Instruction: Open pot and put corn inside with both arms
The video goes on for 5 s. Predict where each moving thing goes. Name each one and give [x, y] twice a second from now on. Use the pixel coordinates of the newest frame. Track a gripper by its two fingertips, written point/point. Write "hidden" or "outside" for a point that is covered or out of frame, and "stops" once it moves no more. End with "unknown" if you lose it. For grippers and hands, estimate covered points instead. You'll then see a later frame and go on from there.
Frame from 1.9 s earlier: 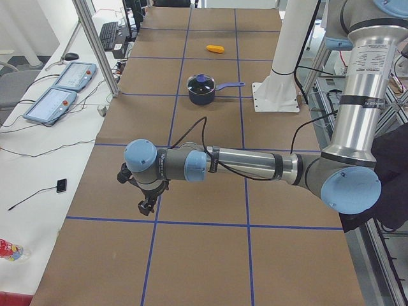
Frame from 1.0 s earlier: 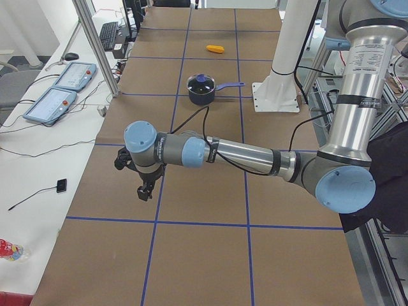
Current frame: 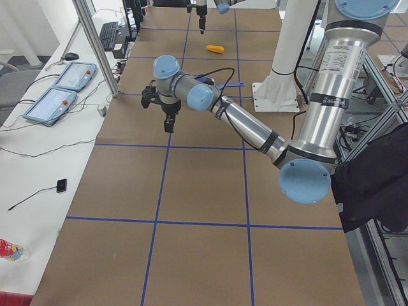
yellow corn cob: [215, 49] hidden hidden hidden hidden hidden hidden hidden [206, 38] [204, 39] [201, 39]
robot's left gripper: [171, 132]/[176, 115] [185, 107]/[186, 92] [195, 90]/[195, 77] [202, 82]/[201, 70] [204, 81]/[203, 70] [203, 82]/[202, 71] [202, 84]/[201, 72] [202, 84]/[202, 73] [202, 86]/[202, 74] stops
robot's right gripper: [204, 36]/[206, 32] [210, 46]/[211, 40] [217, 46]/[218, 41] [219, 50]/[219, 44] [218, 52]/[219, 46] [218, 52]/[219, 48] [215, 50]/[215, 47] [210, 44]/[211, 42] [208, 42]/[208, 40] stops

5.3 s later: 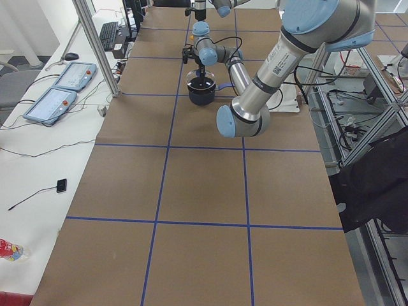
glass lid with blue knob: [201, 79] [194, 95] [192, 118] [190, 142] [189, 163] [193, 171] [193, 174] stops
yellow corn cob: [200, 39] [197, 47] [197, 56] [198, 65] [198, 73] [199, 77] [200, 79] [201, 82] [200, 86] [200, 90] [200, 91]
robot's left gripper: [202, 81]/[202, 72] [195, 96]/[197, 87] [188, 123]/[191, 114] [186, 147]/[192, 137] [189, 165]/[195, 156] [192, 173]/[198, 163] [192, 177]/[198, 167] [192, 177]/[198, 167] [192, 175]/[198, 163] [193, 171]/[201, 156] [186, 175]/[195, 159]
robot's right gripper: [202, 42]/[203, 40] [197, 52]/[199, 50] [199, 61]/[201, 60] [201, 69]/[204, 67] [198, 76]/[201, 74] [199, 81]/[202, 78] [200, 82]/[203, 80] [202, 84]/[205, 82] [203, 86]/[206, 83] [200, 85]/[204, 80] [189, 68]/[193, 62]

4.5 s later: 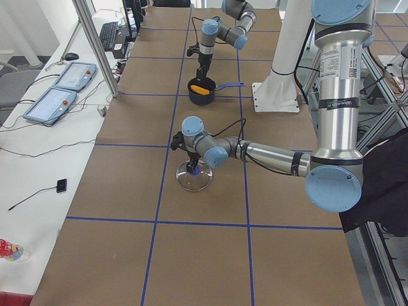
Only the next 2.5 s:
robot's left gripper: [193, 171]/[201, 156] [186, 176]/[195, 160] [176, 186]/[187, 169] [170, 196]/[182, 178] [166, 206]/[179, 188] [164, 209]/[178, 190]
robot's right gripper: [199, 85]/[204, 80] [189, 67]/[193, 62] [185, 50]/[187, 44] [187, 29]/[186, 24] [192, 10]/[192, 5] [196, 5]/[196, 0]

